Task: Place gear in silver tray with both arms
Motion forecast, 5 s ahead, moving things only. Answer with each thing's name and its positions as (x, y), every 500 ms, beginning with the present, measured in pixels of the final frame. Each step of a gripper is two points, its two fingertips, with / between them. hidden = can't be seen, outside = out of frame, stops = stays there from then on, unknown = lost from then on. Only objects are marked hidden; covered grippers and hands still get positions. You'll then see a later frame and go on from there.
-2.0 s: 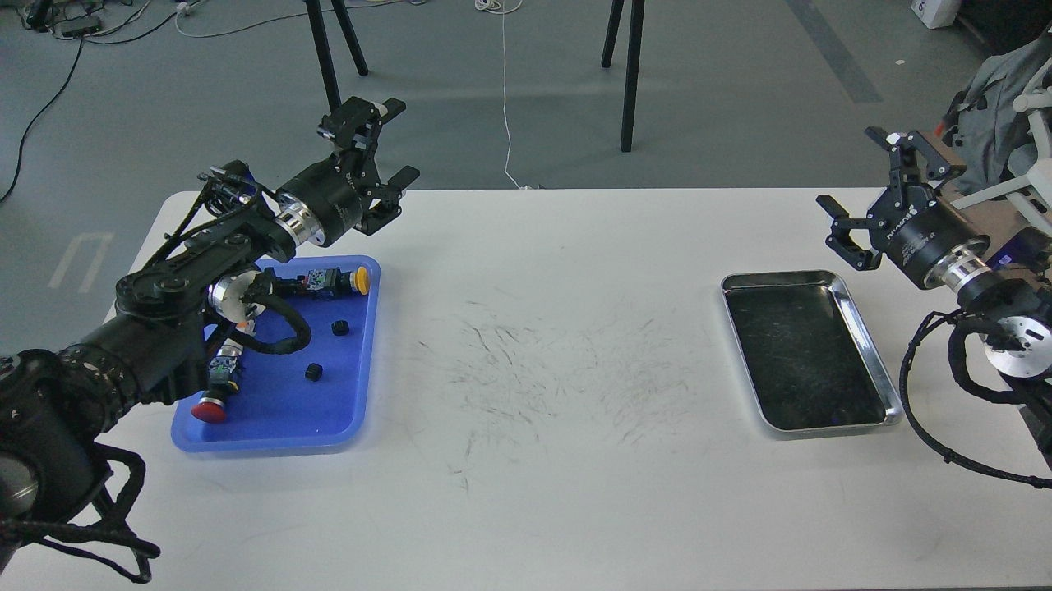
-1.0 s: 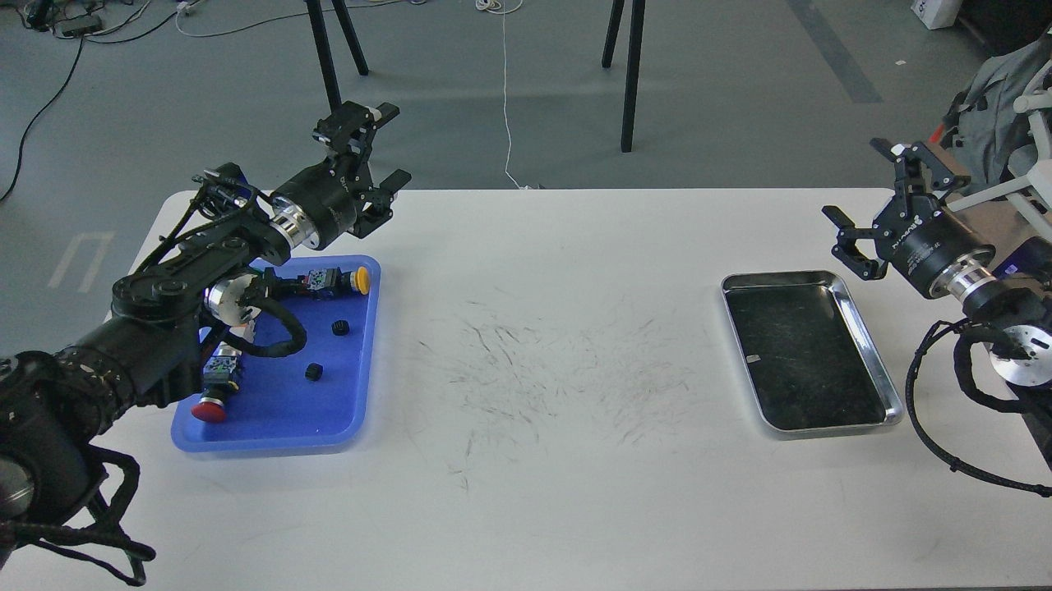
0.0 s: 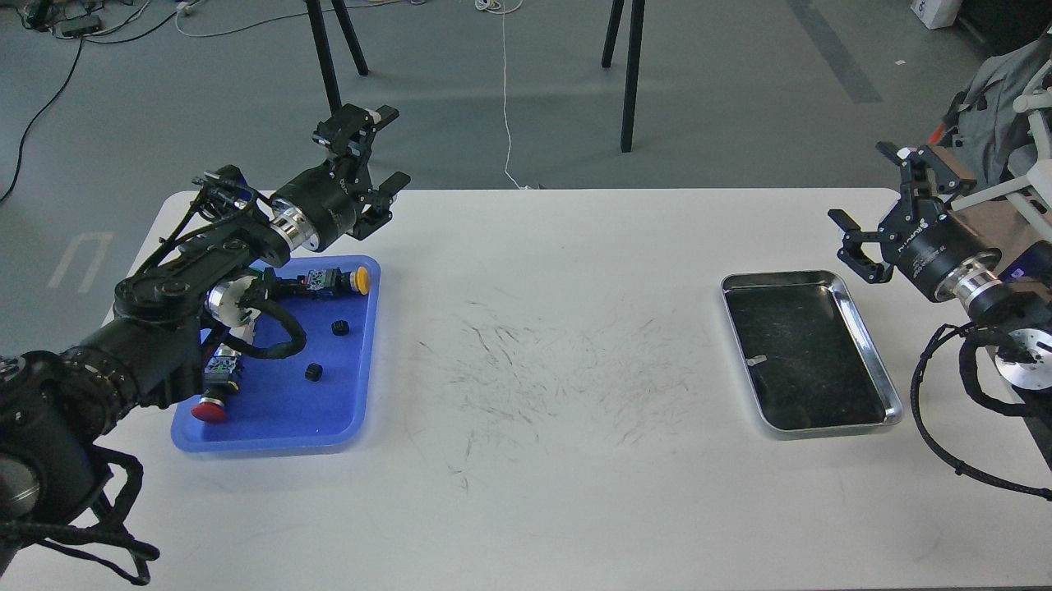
robot's left gripper: (388, 113)/(401, 173) (397, 120)/(407, 179) (416, 138)/(412, 192) (431, 172)/(401, 208) (412, 241)/(368, 249) (374, 282)/(326, 278) (326, 329)/(278, 305) (309, 332)/(268, 309) (312, 360)/(273, 337) (320, 372)/(281, 351) (332, 377)/(301, 359)
robot's right gripper: (880, 147)/(834, 208) (880, 147)/(835, 208) (885, 144)/(839, 206) (891, 142)/(844, 204) (901, 132)/(853, 194) (903, 132)/(855, 194) (903, 134)/(855, 196) (907, 136)/(859, 198) stops

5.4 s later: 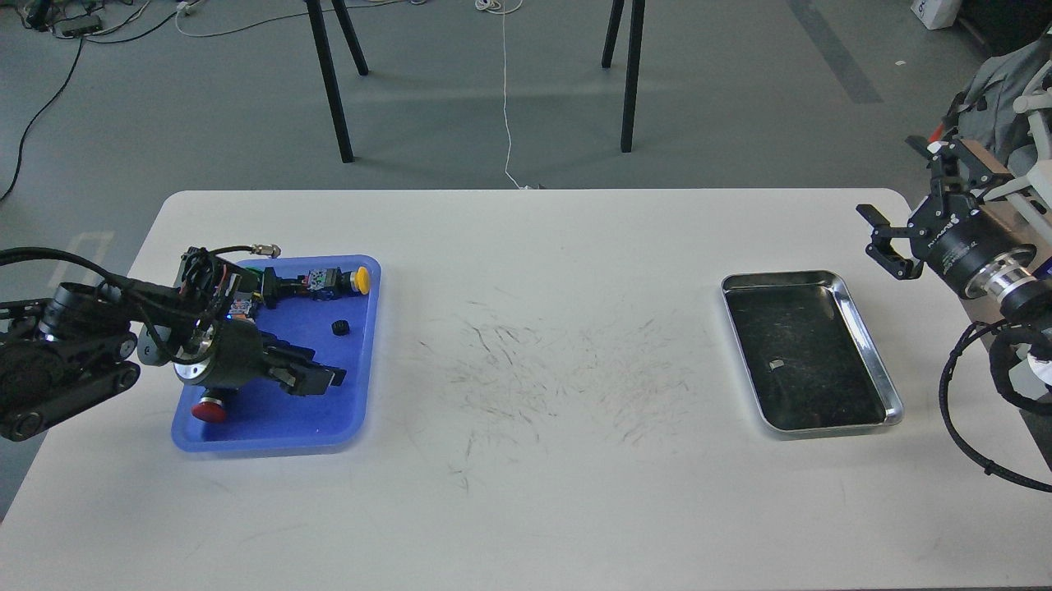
small black gear: hidden hidden hidden (317, 373) (295, 321) (349, 263) (440, 268) (531, 316) (586, 355) (583, 375) (579, 378)
robot's left gripper: (341, 376)/(313, 359) (336, 380)/(311, 365) (328, 379)/(315, 371) (320, 373)/(316, 370) (296, 331)/(291, 328) (341, 263)/(335, 262) (445, 261)/(440, 260) (533, 313)/(527, 311) (592, 355)/(586, 352) (585, 371)/(579, 367) (579, 382)/(560, 371)
robot's right gripper: (911, 140)/(863, 203) (911, 144)/(864, 206) (912, 144)/(864, 206) (911, 146)/(864, 208) (911, 148)/(864, 209) (911, 155)/(865, 217) (911, 159)/(865, 220) (912, 163)/(867, 223) (912, 171)/(868, 231) stops

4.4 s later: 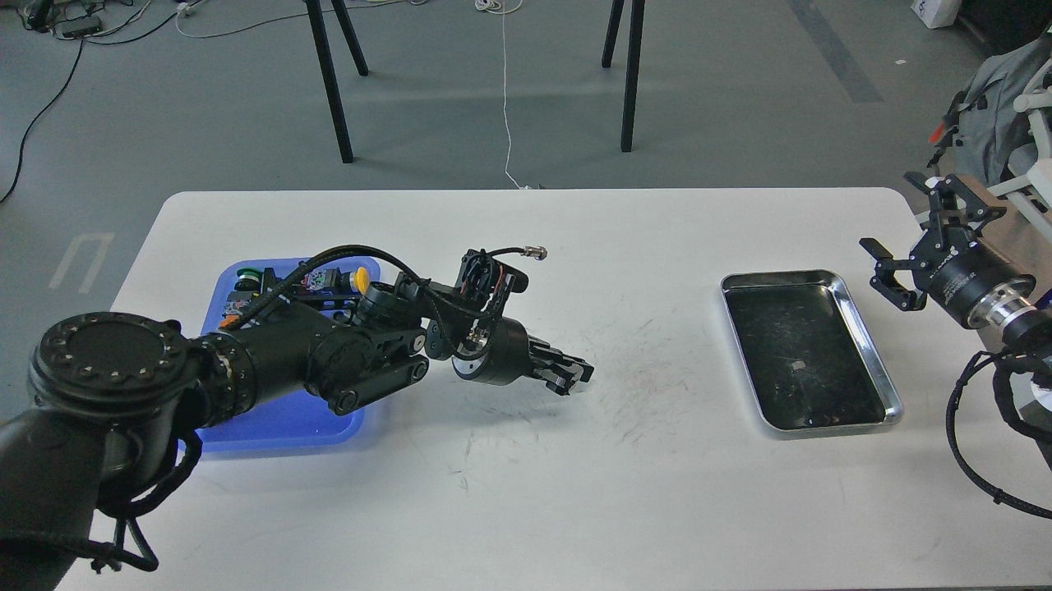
robot's left gripper: (587, 372)/(581, 368) (577, 380)/(561, 370) (589, 391)/(554, 373) (633, 296)/(590, 291) (593, 88)/(562, 135) (500, 55)/(494, 115) (462, 79)/(463, 138) (442, 78)/(447, 138) stops
robot's right gripper: (909, 176)/(866, 237) (908, 177)/(865, 237) (906, 176)/(864, 237) (906, 177)/(864, 237) (888, 180)/(852, 241) (760, 221)/(762, 274) (778, 183)/(775, 238) (697, 248)/(723, 280) (651, 338)/(691, 336) (616, 363)/(656, 338) (582, 392)/(619, 357)

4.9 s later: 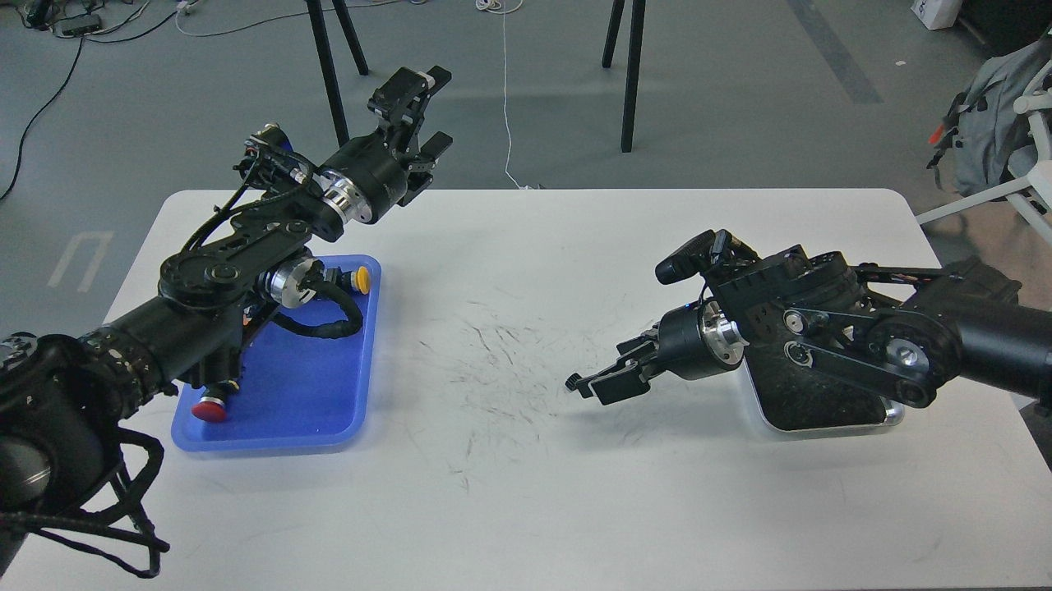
small black gear: (574, 382) (574, 382) (574, 382) (574, 382) (574, 382) (573, 382) (568, 384) (564, 382) (573, 334) (617, 261) (696, 215)
robot's right gripper: (582, 389)/(620, 356) (574, 390)/(609, 357) (563, 397)/(590, 371) (559, 394)/(583, 372) (560, 396)/(583, 376) (557, 395)/(576, 379) (559, 392)/(570, 381) (560, 388)/(566, 383) (561, 344)/(567, 340) (611, 262)/(617, 260) (696, 209)/(700, 209)

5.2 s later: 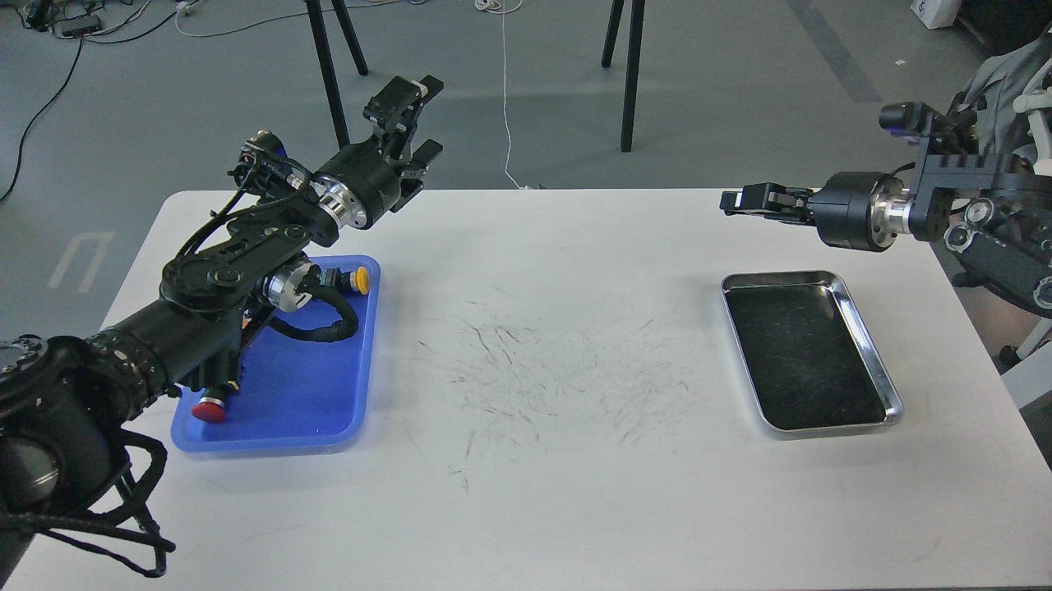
small black gear: (730, 202) (795, 227) (828, 267) (844, 306) (819, 301) (816, 294) (797, 297) stops
robot's right gripper: (726, 203)/(729, 204) (798, 224)/(800, 225) (823, 273)/(825, 274) (846, 314)/(847, 314) (814, 303)/(815, 304) (815, 295)/(818, 297) (793, 298)/(797, 299) (791, 295)/(807, 303) (788, 290)/(812, 303) (789, 263)/(817, 284) (826, 193)/(857, 227)

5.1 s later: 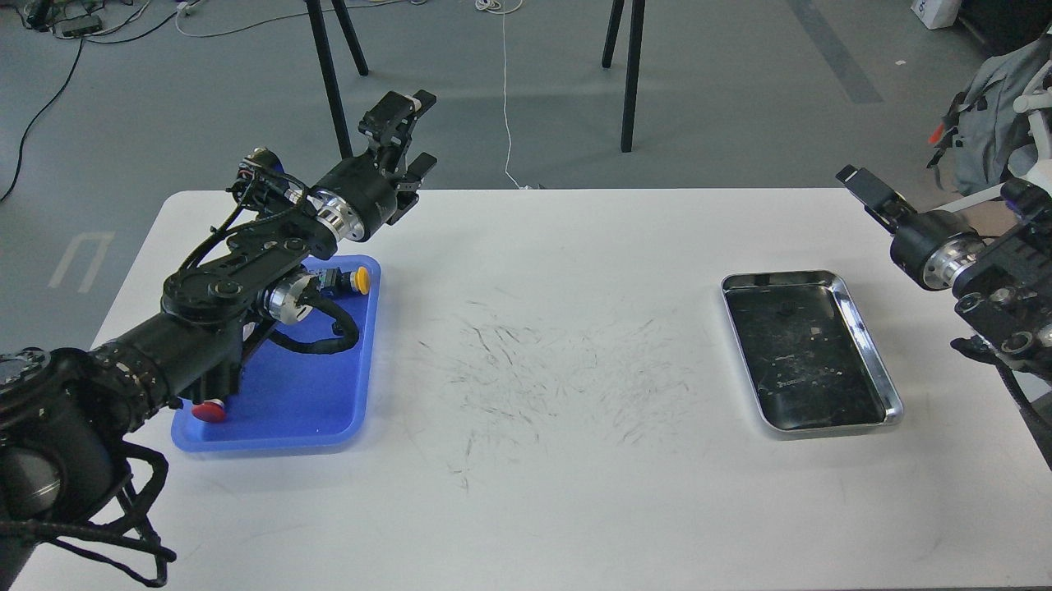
robot's left gripper: (424, 98)/(428, 155) (419, 95)/(423, 153) (432, 135)/(425, 187) (447, 185)/(410, 208) (420, 265)/(372, 249) (367, 268)/(327, 223) (333, 328)/(313, 283) (339, 333)/(324, 292) (351, 339)/(338, 301) (355, 346)/(346, 314) (351, 337)/(345, 317)
robot's right gripper: (842, 174)/(874, 208) (860, 110)/(864, 165) (909, 27)/(868, 96) outside/(877, 70) (922, 11)/(873, 81) (932, 14)/(883, 85) (918, 34)/(872, 102) (923, 48)/(877, 115) (924, 48)/(879, 115) (928, 55)/(885, 122) (931, 55)/(888, 121)

